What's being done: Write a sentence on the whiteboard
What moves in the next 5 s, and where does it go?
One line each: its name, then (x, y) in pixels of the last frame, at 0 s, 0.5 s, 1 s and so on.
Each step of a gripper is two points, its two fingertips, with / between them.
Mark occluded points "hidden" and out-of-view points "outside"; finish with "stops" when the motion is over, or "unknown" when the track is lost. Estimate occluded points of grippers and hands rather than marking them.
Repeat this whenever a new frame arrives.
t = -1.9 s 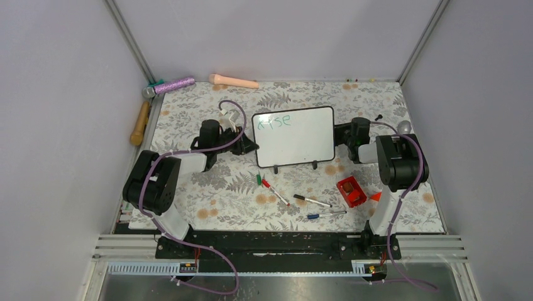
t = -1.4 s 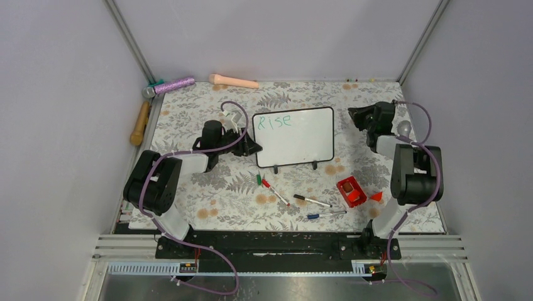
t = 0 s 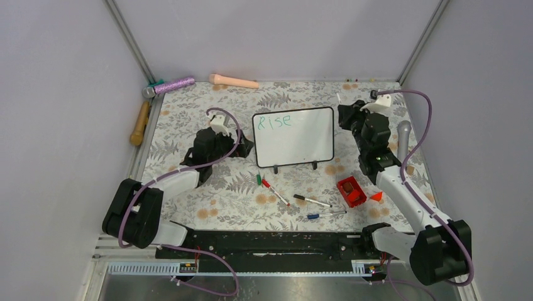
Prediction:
green-ink marker with white barrel: (341, 104) (331, 107) (321, 111) (313, 116) (309, 123) (304, 130) stops
robot's left gripper: (234, 141)/(253, 143) (217, 139)/(237, 137) (232, 138)/(247, 140) (244, 145)/(256, 147) (252, 141)/(260, 142) (256, 141)/(263, 142) stops
robot's right gripper: (341, 106)/(342, 106) (331, 109)/(332, 109) (320, 113)/(321, 113) (314, 115)/(315, 115) (309, 114)/(311, 114) (299, 125)/(301, 125) (301, 134)/(303, 133) stops

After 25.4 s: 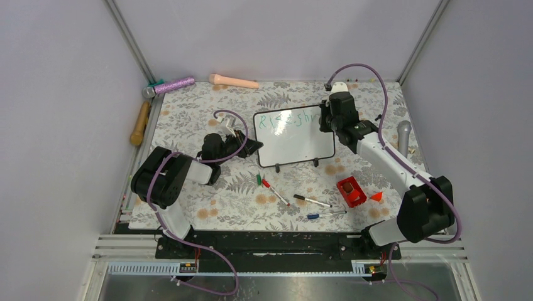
green-ink marker with white barrel: (321, 121) (321, 126) (321, 123) (322, 121) (324, 119) (326, 120) (327, 119) (329, 119) stops

